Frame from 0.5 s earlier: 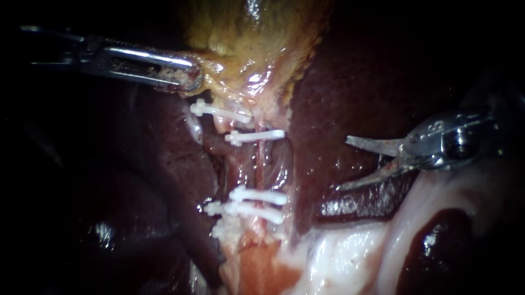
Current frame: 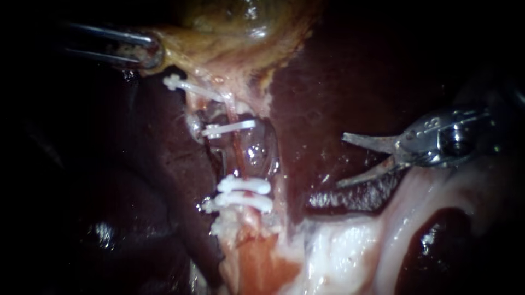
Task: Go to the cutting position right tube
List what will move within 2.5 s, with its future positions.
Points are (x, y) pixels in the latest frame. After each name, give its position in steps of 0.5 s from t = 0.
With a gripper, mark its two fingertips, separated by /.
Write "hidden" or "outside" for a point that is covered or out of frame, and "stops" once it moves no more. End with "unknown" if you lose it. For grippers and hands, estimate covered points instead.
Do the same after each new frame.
thin red tube with white clips: (240, 161) (237, 157) (236, 156) (233, 155) (229, 155) (224, 154)
right gripper: (343, 136)/(337, 184) (299, 127)/(290, 172) (245, 127)/(236, 163) (211, 131)/(203, 162) (194, 133)/(187, 167) (177, 136)/(171, 171)

